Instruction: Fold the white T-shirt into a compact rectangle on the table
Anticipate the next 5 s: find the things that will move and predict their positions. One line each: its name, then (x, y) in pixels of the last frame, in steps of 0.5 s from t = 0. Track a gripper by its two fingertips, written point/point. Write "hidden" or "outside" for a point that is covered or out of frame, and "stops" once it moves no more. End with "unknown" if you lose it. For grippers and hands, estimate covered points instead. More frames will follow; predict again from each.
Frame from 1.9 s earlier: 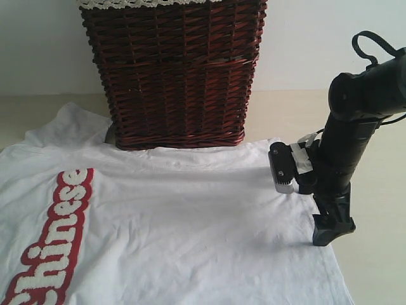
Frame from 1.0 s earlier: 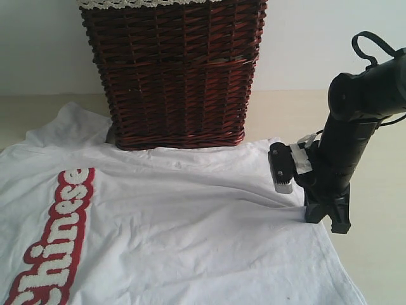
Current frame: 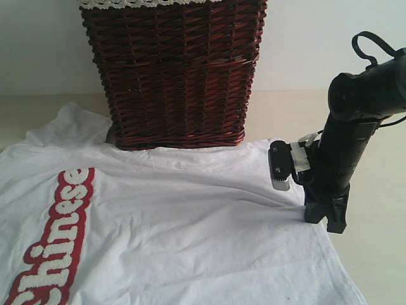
white T-shirt with red lettering: (154, 222) (154, 222) (154, 222) (154, 222) (154, 222) (153, 223) (153, 223) (155, 210) (161, 150) (181, 140) (188, 166)
robot's right gripper: (310, 222)/(309, 219) (310, 222)/(309, 219) (310, 222)/(309, 219) (309, 222)/(309, 219) (309, 221)/(308, 218) (309, 221)/(308, 218) (309, 221)/(308, 218) (311, 201)/(310, 198) (355, 120)/(357, 116) outside outside

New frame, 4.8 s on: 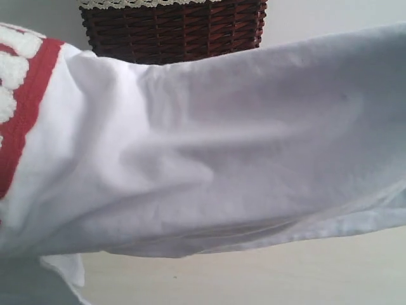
white T-shirt with red lettering: (187, 152) (189, 186) (190, 219) (162, 217) (153, 210) (150, 211) (149, 212) (149, 212) (149, 213) (151, 219) (151, 221)
robot's left gripper: outside outside outside outside outside outside outside (34, 287)/(34, 287) outside outside (71, 265)/(71, 265)
robot's right gripper: outside outside outside (385, 162)/(389, 158) (325, 135)/(330, 129) (314, 120)/(336, 97) (330, 120)/(330, 119) (335, 132)/(336, 132) (330, 131)/(330, 131) (329, 131)/(329, 131) (315, 177)/(315, 177)

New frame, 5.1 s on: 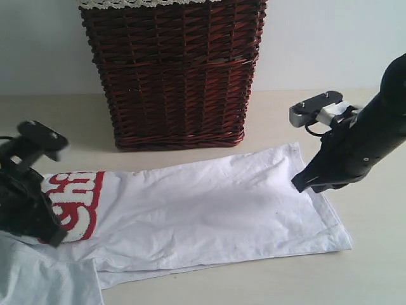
white T-shirt with red lettering: (151, 221) (153, 221) (156, 221) (165, 221) (171, 223) (171, 223) (172, 224) (173, 225) (173, 225) (173, 227) (174, 232)
robot's left gripper: (58, 232)/(58, 232) (11, 224)/(11, 224) (9, 206)/(10, 206) (69, 228)/(69, 229) outside outside outside outside outside outside outside
robot's right gripper: (312, 187)/(312, 187) (302, 211)/(302, 211) (319, 218)/(320, 218) (331, 221)/(331, 221) (343, 211)/(344, 211) (339, 204)/(339, 204) (337, 203)/(337, 203) stops

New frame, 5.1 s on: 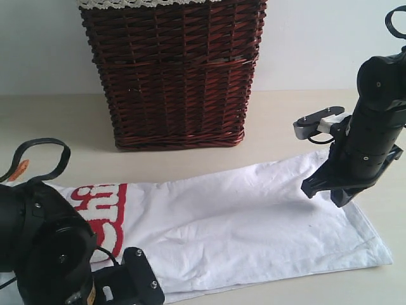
white T-shirt with red lettering: (174, 233) (181, 230) (184, 229) stops
robot's left gripper: outside (86, 251)/(85, 258) (135, 208)/(131, 231) (132, 202)/(130, 232) (112, 221)/(113, 253) (107, 234)/(107, 265) (119, 197)/(123, 224) (143, 179)/(146, 206) (93, 182)/(99, 209) (69, 203)/(80, 230) (66, 248)/(72, 265)
robot's right gripper: (334, 202)/(335, 202) (333, 201)/(334, 201) (333, 201)/(333, 201) (332, 200)/(332, 200) (331, 199)/(331, 199) (330, 200)/(331, 200) (330, 200)/(331, 200) (330, 199)/(330, 199) (336, 186)/(336, 186) (330, 171)/(330, 171) (329, 170)/(329, 170)

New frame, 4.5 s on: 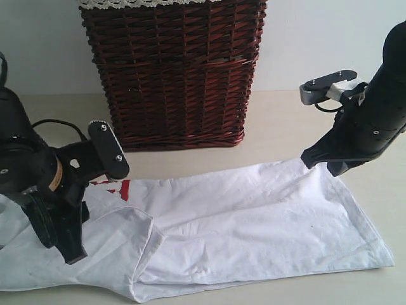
robot's left gripper: (69, 203)/(80, 230) (66, 248)/(72, 265) (75, 240)/(75, 242) (73, 229)/(80, 252) (89, 239)/(89, 240) (86, 198)/(86, 199) (105, 173)/(105, 174) (69, 167)/(70, 168) outside/(20, 191) outside/(21, 202) outside/(23, 222)
robot's right gripper: (330, 171)/(330, 171) (329, 170)/(329, 170) (328, 169)/(328, 169) (326, 170)/(326, 170) (325, 170)/(326, 170) (325, 170)/(325, 170) (325, 169)/(325, 169) (325, 169)/(325, 169) (321, 167)/(327, 165) (319, 166)/(325, 164) (317, 167)/(323, 166)

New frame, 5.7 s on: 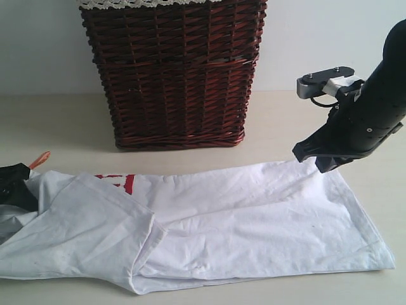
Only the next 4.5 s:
white T-shirt with red lettering: (188, 224) (178, 226) (162, 226) (139, 223) (151, 215) (219, 220) (250, 227) (254, 229) stops
robot's left gripper: (10, 225)/(41, 212) (21, 225)/(26, 223) outside outside (64, 129)/(70, 130) (227, 162)/(233, 165) (287, 200)/(323, 229) (228, 151)/(228, 151) (141, 107)/(142, 108) (76, 63)/(77, 64)
robot's right gripper: (317, 168)/(323, 166) (313, 172)/(319, 171) (280, 146)/(285, 145) (252, 119)/(257, 120) (229, 89)/(233, 90) outside (313, 5)/(317, 3) (338, 40)/(344, 38) (350, 48)/(359, 46) (351, 49)/(360, 47)

